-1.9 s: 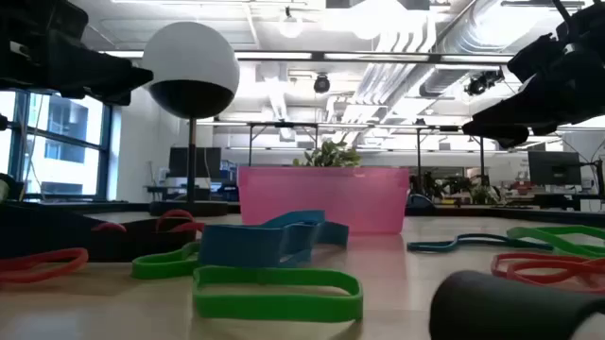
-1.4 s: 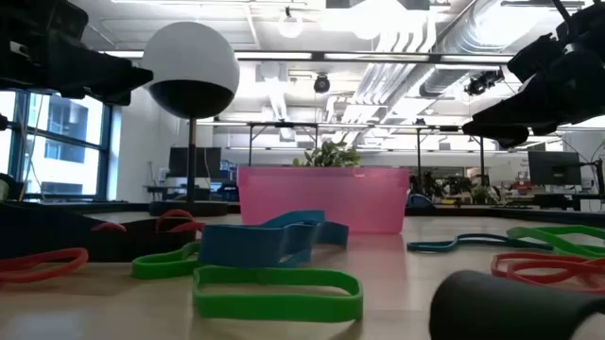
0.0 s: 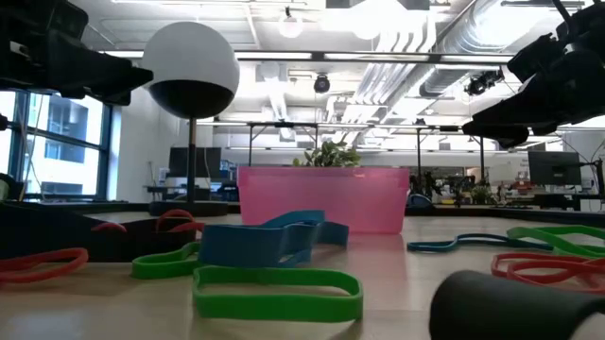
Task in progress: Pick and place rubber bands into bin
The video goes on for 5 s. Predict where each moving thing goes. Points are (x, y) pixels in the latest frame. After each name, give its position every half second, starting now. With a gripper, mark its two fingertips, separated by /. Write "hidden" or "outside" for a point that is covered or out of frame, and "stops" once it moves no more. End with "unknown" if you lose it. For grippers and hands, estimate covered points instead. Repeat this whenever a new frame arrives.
robot's left gripper: (152, 66)/(133, 56) (145, 59)/(125, 31) (158, 77)/(147, 55) (164, 83)/(159, 64) (141, 57)/(120, 26) (112, 42)/(79, 5) (76, 68)/(27, 31) (30, 152)/outside (17, 187)/outside (16, 213)/outside (6, 227)/outside
robot's right gripper: (474, 124)/(463, 133) (474, 124)/(463, 132) (462, 67)/(455, 94) (455, 55)/(451, 83) outside outside outside (487, 34)/(484, 54) (479, 49)/(475, 72) (473, 44)/(471, 67) (472, 44)/(470, 67)

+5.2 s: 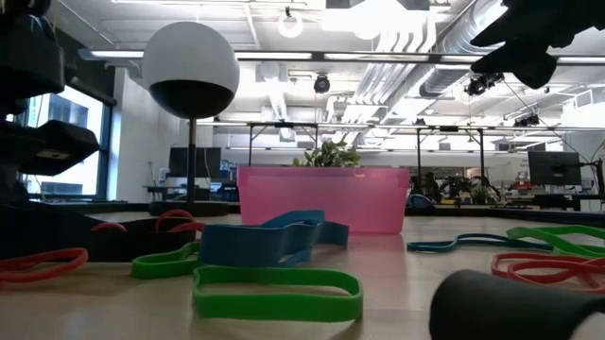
wide black rubber band: (45, 229) (40, 145) (127, 144) (220, 148) (313, 153) (324, 162) (329, 170) hidden hidden hidden hidden
robot's left gripper: outside (100, 122)/(99, 122) (273, 31)/(273, 31) (309, 83)/(309, 83) (326, 119)/(326, 119) (328, 125)/(328, 125) (333, 115)/(340, 116) (327, 117)/(331, 117) (290, 80)/(271, 67) (121, 30)/(65, 8) (144, 38)/(105, 22)
robot's right gripper: (473, 46)/(471, 68) (474, 51)/(472, 72) (474, 51)/(472, 72) (469, 51)/(469, 70) (464, 52)/(465, 71) (462, 54)/(464, 73) (463, 54)/(464, 73) (463, 53)/(464, 73) (466, 57)/(467, 76) (472, 65)/(471, 83) (542, 68)/(517, 97)

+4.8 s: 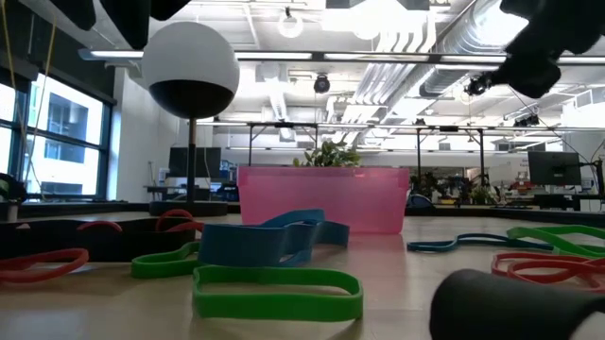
green rubber band: (562, 239) (562, 239) (562, 239) (562, 239) (562, 239) (561, 241) (553, 204) (551, 168) (571, 180) (574, 182) (573, 211)
thin blue rubber band: (479, 244) (479, 244) (479, 244) (479, 244) (479, 244) (479, 244) (478, 228) (478, 214) (483, 224) (489, 231) (519, 238)
robot's left gripper: (143, 31)/(100, 12) (166, 43)/(135, 33) (141, 70)/(112, 70) (139, 72)/(111, 73) (139, 72)/(111, 73) (139, 72)/(111, 73) (139, 72)/(111, 73) (147, 71)/(120, 73) (149, 70)/(122, 73) stops
robot's right gripper: (506, 57)/(491, 82) (569, 84)/(532, 114) (554, 189)/(528, 201) (547, 210)/(523, 216) (549, 238)/(523, 239) (547, 243)/(538, 244) (541, 229)/(540, 229) (524, 142)/(523, 142) (548, 157)/(547, 157) (556, 166)/(556, 166) (553, 212)/(553, 212)

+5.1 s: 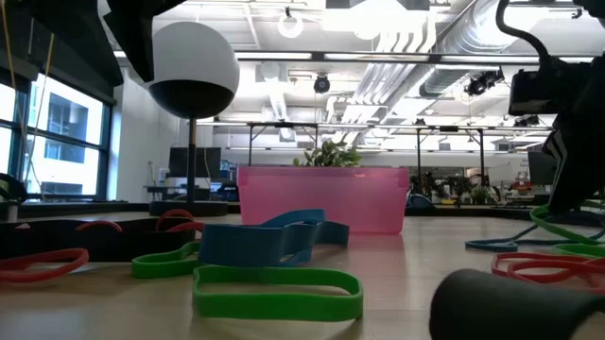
green rubber band: (573, 221) (570, 230) (569, 232) (569, 232) (563, 228) (553, 200) (512, 161) (450, 118) (394, 93) (361, 145) hidden
robot's left gripper: (151, 69)/(125, 72) (152, 69)/(126, 72) (152, 69)/(127, 72) (152, 69)/(128, 72) (157, 68)/(134, 71) (163, 65)/(142, 70) (164, 65)/(143, 70) (168, 63)/(148, 69) (175, 60)/(157, 66) (184, 56)/(167, 62) (185, 55)/(169, 61)
robot's right gripper: (551, 212)/(551, 212) (546, 208)/(544, 209) (559, 222)/(554, 222) (569, 241)/(566, 240) (554, 226)/(554, 226) (524, 171)/(524, 171) (515, 133)/(515, 133) (461, 39)/(461, 39) (384, 84)/(384, 84) (351, 143)/(352, 143) (350, 152)/(350, 152)

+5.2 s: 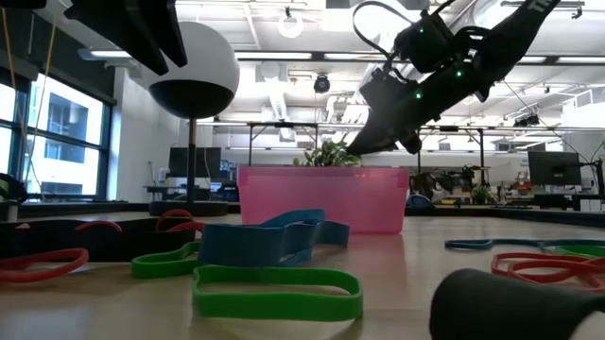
thin blue rubber band: (523, 245) (523, 245) (523, 245) (523, 245) (523, 245) (523, 245) (523, 245) (523, 245) (522, 188) (515, 96) (405, 55)
robot's left gripper: (185, 55)/(169, 61) (185, 55)/(169, 61) (189, 40)/(161, 39) (161, 79)/(123, 74) (156, 95)/(119, 91) (165, 95)/(130, 94) (162, 97)/(127, 96) (164, 96)/(130, 96) (164, 96)/(130, 96) (174, 95)/(143, 98) (179, 94)/(149, 98)
robot's right gripper: (348, 152)/(349, 152) (345, 150)/(351, 156) (392, 107)/(387, 121) (494, 113)/(481, 128) (548, 170)/(522, 179) outside/(584, 204) outside/(588, 255) outside/(599, 265) (583, 174)/(582, 174) (484, 8)/(484, 8) outside

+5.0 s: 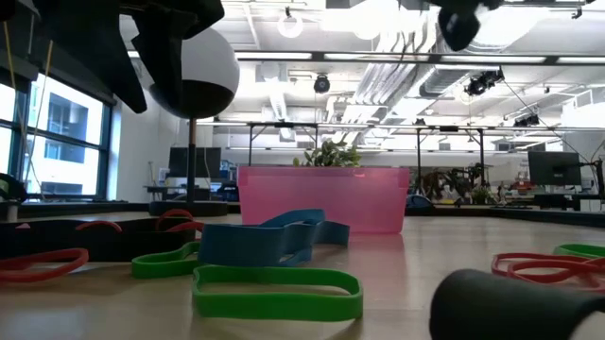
thin blue rubber band: (405, 55) (396, 89) (357, 123) (338, 148) (334, 149) hidden hidden hidden hidden hidden hidden
robot's left gripper: (179, 94)/(149, 98) (200, 104)/(178, 108) (229, 70)/(215, 73) (216, 0)/(209, 2) outside outside outside (187, 30)/(162, 23) (171, 63)/(146, 57) (214, 28)/(198, 16) (207, 36)/(191, 25)
robot's right gripper: outside (381, 12)/(381, 12) (346, 73)/(346, 73) (326, 103)/(326, 103) (324, 100)/(324, 103) (328, 111)/(331, 125) (344, 72)/(340, 93) (424, 70)/(420, 99) (523, 118)/(515, 141) (586, 168)/(564, 179) outside/(575, 229)

